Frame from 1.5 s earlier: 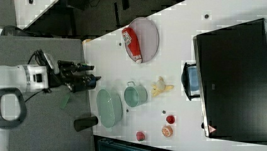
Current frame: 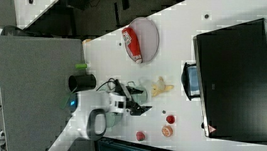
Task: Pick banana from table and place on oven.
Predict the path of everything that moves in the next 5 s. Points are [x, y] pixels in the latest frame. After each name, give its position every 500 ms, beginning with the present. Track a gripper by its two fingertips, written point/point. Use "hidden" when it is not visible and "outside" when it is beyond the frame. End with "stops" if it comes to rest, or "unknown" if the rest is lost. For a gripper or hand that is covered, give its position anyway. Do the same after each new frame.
yellow peeled plush banana: [161, 87] [161, 87] [161, 86] [160, 85] [151, 80] [155, 78] [163, 75] [175, 76] [199, 84] [224, 92] [231, 95]
black robot gripper: [143, 92]/[152, 107] [145, 82]/[154, 95] [150, 84]/[158, 93] [154, 86]/[161, 91] [146, 82]/[154, 86] [150, 78]/[159, 85] [156, 76]/[166, 84] [161, 73]/[173, 83] [164, 70]/[178, 83] [167, 67]/[183, 82] [147, 72]/[162, 89]

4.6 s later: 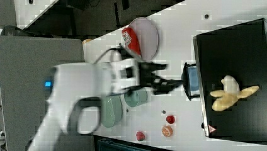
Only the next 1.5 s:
black robot gripper: [167, 66]/[184, 82] [139, 75]/[154, 92] [111, 84]/[123, 102] [86, 92]/[96, 111]

